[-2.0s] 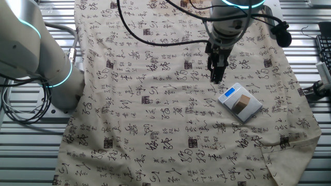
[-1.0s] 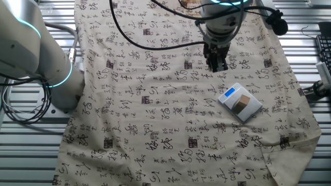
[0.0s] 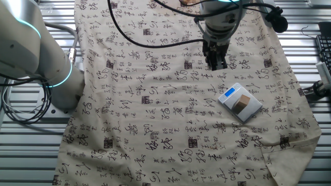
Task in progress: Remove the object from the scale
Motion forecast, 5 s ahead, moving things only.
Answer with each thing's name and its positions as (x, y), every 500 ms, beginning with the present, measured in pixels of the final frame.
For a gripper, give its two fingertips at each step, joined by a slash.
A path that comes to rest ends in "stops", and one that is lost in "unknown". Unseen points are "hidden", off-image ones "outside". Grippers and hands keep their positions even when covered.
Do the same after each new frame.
gripper: (211, 68)/(211, 68) (212, 68)/(212, 68) (213, 68)/(213, 68) (214, 68)/(214, 68) (216, 74)/(216, 74) (230, 80)/(230, 80) (236, 79)/(236, 79) (238, 89)/(238, 89) (250, 86)/(250, 86) stops

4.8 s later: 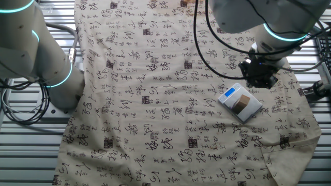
gripper: (249, 87)/(249, 87) (249, 88)/(249, 88) (246, 88)/(251, 90) (241, 87)/(256, 96) (239, 90)/(255, 98) (239, 91)/(254, 99) (238, 93)/(253, 101) (237, 93)/(252, 102) (239, 96)/(249, 101) stops

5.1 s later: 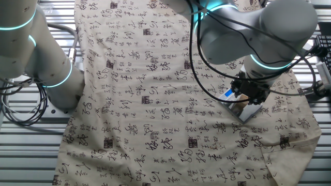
small wooden block: (242, 102) (242, 102) (242, 102) (242, 102) (243, 101) (244, 100) (247, 95) (248, 93) (248, 92) (244, 94) (240, 96)
gripper: (238, 97)/(248, 102) (238, 97)/(248, 103) (238, 97)/(248, 103) (239, 97)/(247, 102) (239, 98)/(246, 102) (242, 96)/(249, 100) (245, 92)/(251, 97) (246, 90)/(251, 96) (247, 89)/(251, 96) (241, 92)/(244, 99) (237, 93)/(239, 101)

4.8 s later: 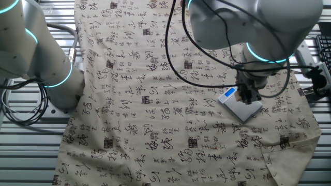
small wooden block: (241, 95) (238, 97) (230, 99) (217, 101) (203, 100) (200, 102) stops
gripper: (240, 92)/(242, 100) (237, 93)/(239, 100) (229, 95)/(231, 103) (214, 98)/(216, 105) (199, 97)/(200, 104) (199, 99)/(201, 106) (199, 100)/(200, 107) (199, 100)/(200, 107) (199, 99)/(201, 107) (198, 97)/(201, 110) (197, 93)/(202, 113)

